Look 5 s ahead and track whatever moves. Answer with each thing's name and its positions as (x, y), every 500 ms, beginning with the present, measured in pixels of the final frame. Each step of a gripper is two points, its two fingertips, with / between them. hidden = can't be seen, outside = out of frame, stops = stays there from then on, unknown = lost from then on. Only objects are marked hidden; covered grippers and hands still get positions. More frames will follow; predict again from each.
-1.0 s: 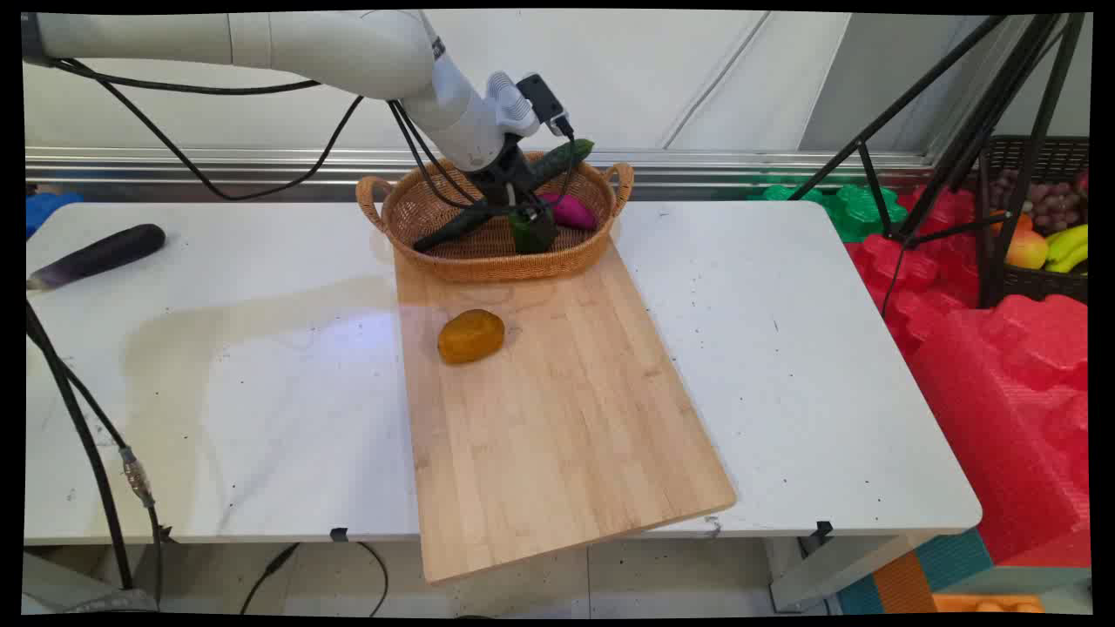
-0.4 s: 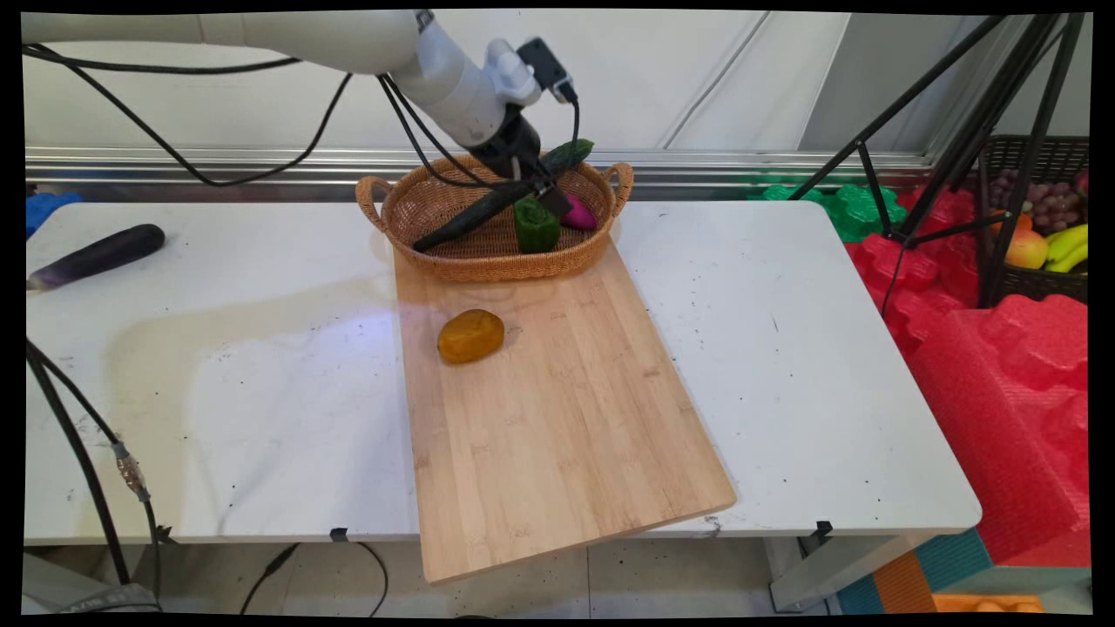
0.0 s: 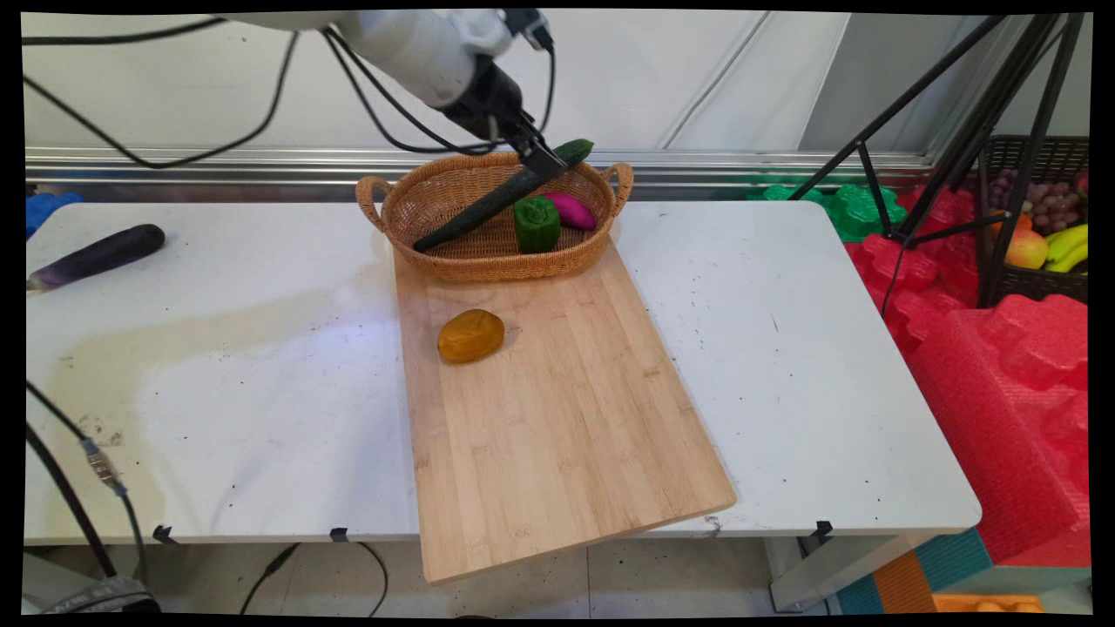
yellow-brown potato: (470, 336) (470, 336) (470, 336) (470, 336) (470, 336) (470, 336) (470, 336) (470, 336) (473, 335) (476, 327) (473, 266)
black robot gripper: (563, 171)/(545, 145) (505, 170)/(481, 121) (429, 214)/(406, 157) (388, 256)/(367, 196) (389, 291)/(368, 229) (430, 318)/(408, 259) (463, 343)/(443, 288) (476, 361)/(457, 305) (481, 356)/(464, 312) (484, 343)/(468, 308) (481, 284)/(465, 248)

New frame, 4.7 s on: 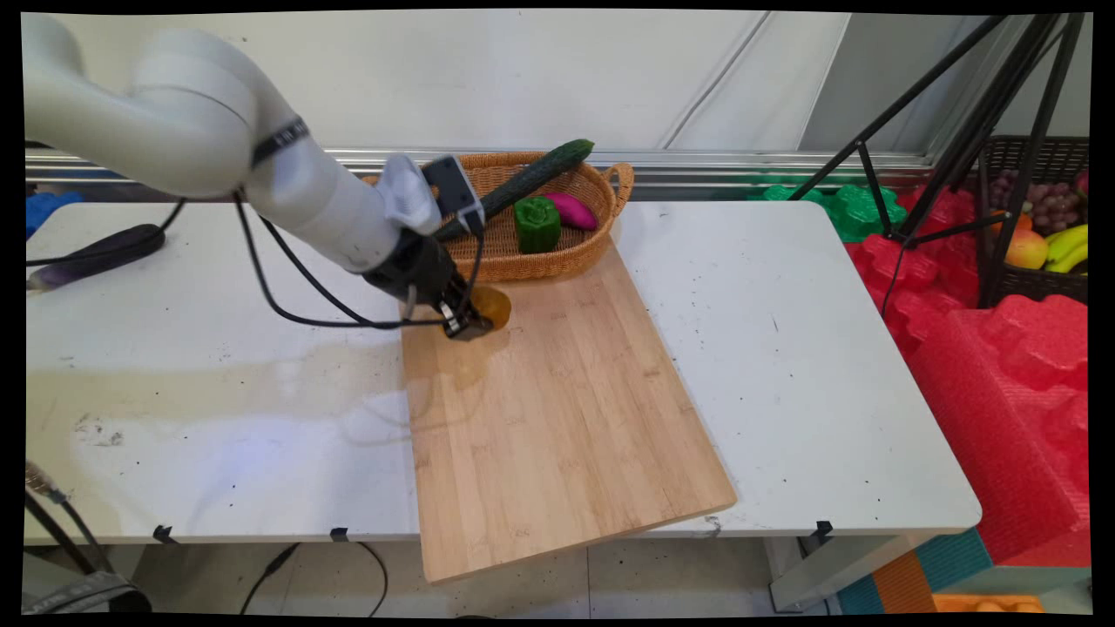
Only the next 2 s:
yellow-brown potato: (476, 312) (471, 226) (467, 150) (471, 151) (472, 186)
black robot gripper: (483, 329)/(467, 293) (480, 244)/(464, 210) (478, 169)/(462, 136) (481, 166)/(468, 137) (483, 200)/(470, 171)

